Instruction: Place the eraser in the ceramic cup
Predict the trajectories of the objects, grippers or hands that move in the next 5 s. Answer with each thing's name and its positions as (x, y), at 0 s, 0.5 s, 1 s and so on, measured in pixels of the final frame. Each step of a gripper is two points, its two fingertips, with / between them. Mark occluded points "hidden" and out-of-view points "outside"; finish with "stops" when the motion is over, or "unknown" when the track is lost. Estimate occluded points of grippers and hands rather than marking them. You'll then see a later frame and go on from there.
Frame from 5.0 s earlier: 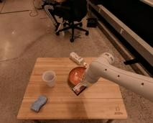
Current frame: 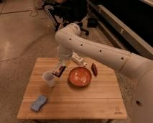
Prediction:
black eraser with label: (59, 71) (58, 71) (57, 71) (56, 71) (55, 71) (53, 71) (52, 71) (51, 71) (50, 71) (49, 71) (48, 72)
robot's right gripper: (63, 65)/(58, 61) (60, 64)/(55, 60) (59, 63)/(53, 59) (54, 63)/(48, 59) (55, 65)/(49, 61) (55, 63)/(49, 60) (54, 65)/(48, 61) (52, 65)/(46, 61) (50, 64)/(44, 61) (51, 65)/(45, 62) (51, 66)/(45, 63)

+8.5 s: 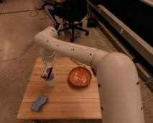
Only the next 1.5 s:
robot's right gripper: (48, 66)/(47, 66) (50, 66)/(49, 66) (53, 66)/(49, 64) (56, 67)/(43, 62)

